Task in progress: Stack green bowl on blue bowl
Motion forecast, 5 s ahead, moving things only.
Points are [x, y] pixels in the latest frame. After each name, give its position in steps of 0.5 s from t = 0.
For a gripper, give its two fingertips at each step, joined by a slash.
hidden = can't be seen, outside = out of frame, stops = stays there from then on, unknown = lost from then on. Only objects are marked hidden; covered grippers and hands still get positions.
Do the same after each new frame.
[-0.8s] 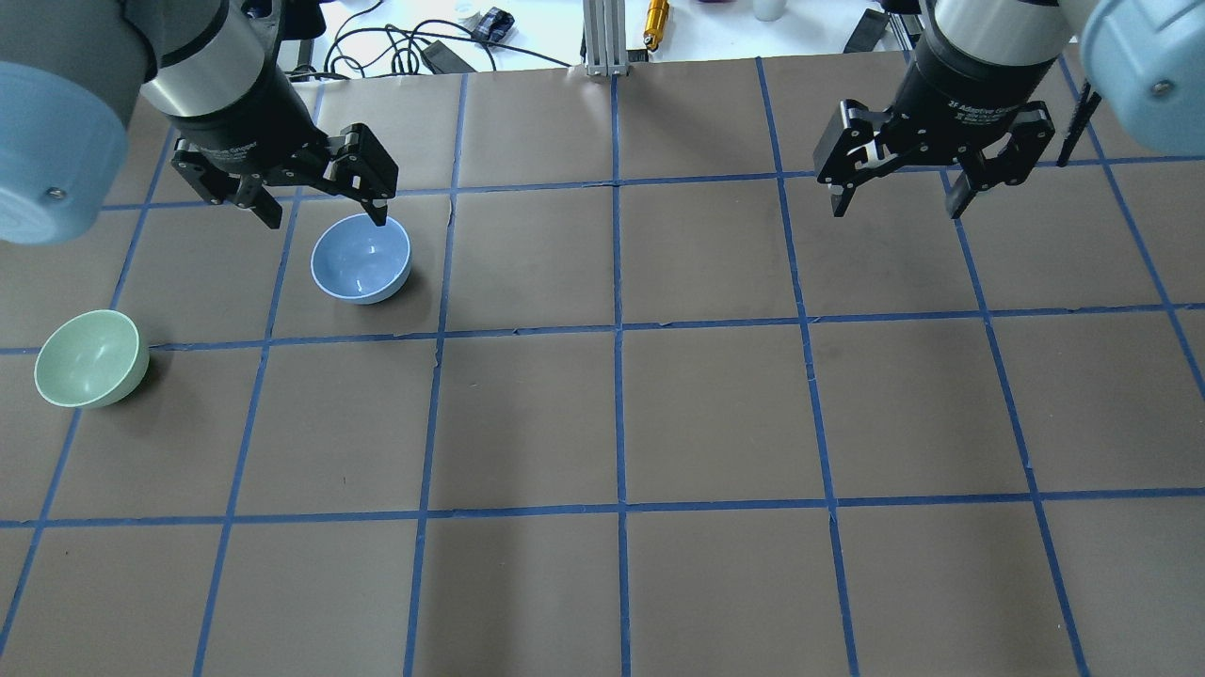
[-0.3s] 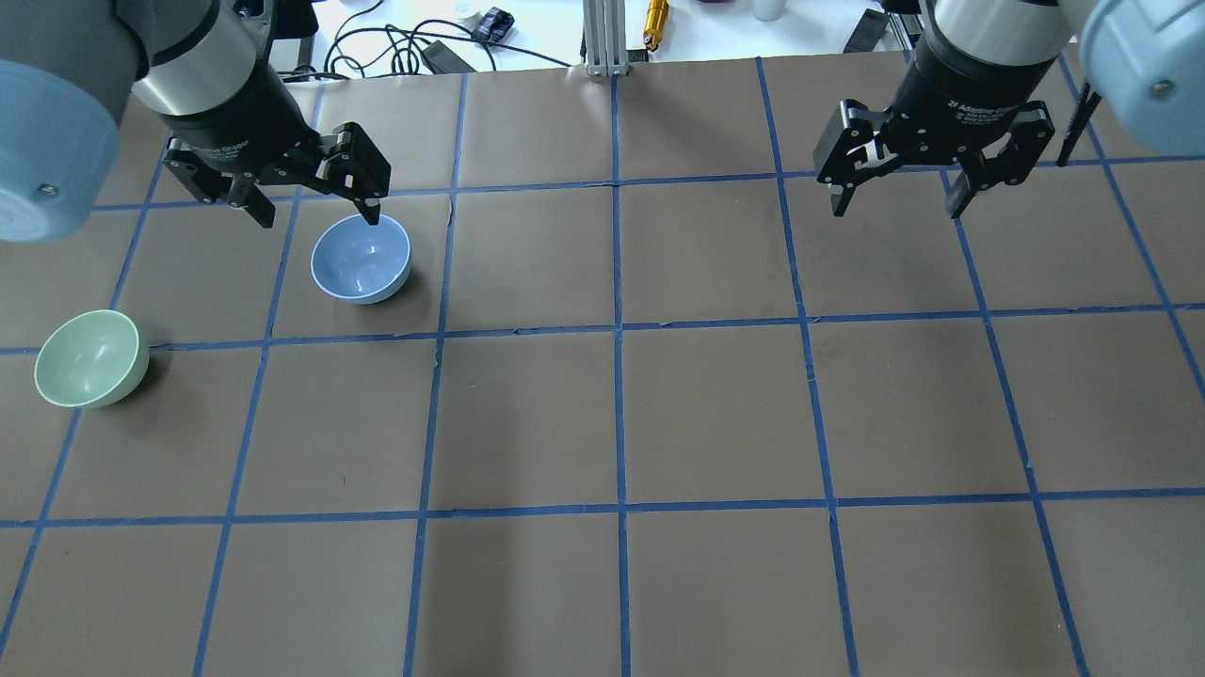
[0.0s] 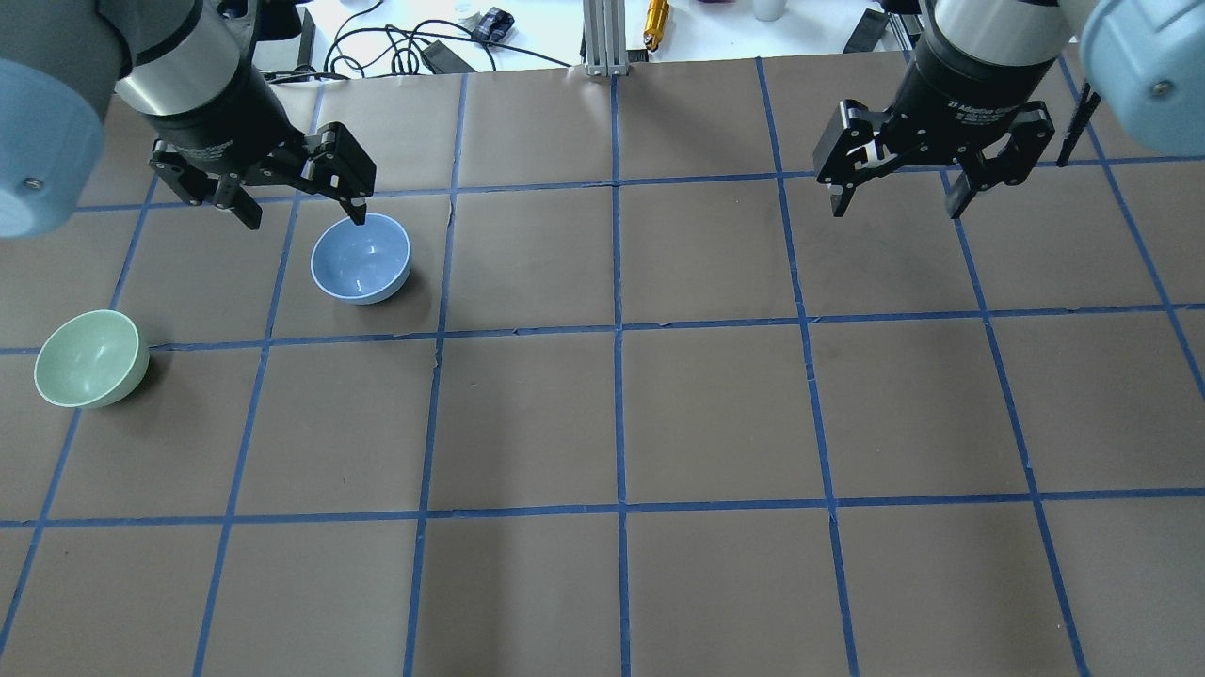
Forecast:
green bowl: [92, 359] [92, 359] [92, 359] [92, 359] [92, 359] [92, 359] [93, 359] [93, 348] [129, 305] [240, 239] [308, 222]
robot's left gripper: [253, 221]/[348, 217] [154, 228]/[244, 224] [67, 271]/[145, 270] [16, 295]/[82, 301] outside/[52, 329] [13, 336]/[68, 346] [37, 355]/[72, 361] [53, 357]/[56, 357] [88, 301]/[91, 301] [196, 243]/[199, 243] [268, 228]/[271, 228]

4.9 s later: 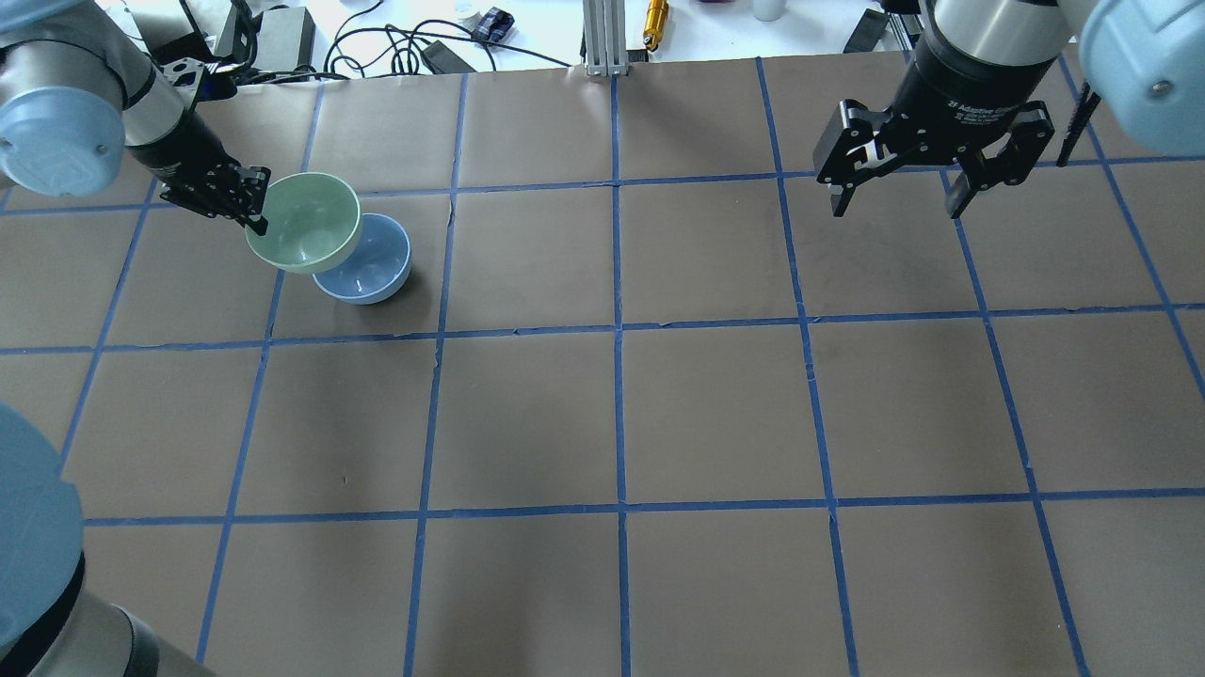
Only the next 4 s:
green bowl: [305, 222] [326, 226] [338, 232] [342, 236] [349, 244] stops
robot's left gripper: [261, 229]/[264, 228] [288, 231]/[291, 231] [297, 238]/[299, 238] [303, 244]/[305, 244] [301, 247]/[311, 246] [304, 223]/[353, 219] [315, 204]/[381, 197] [268, 208]/[361, 201] [265, 209]/[363, 198]

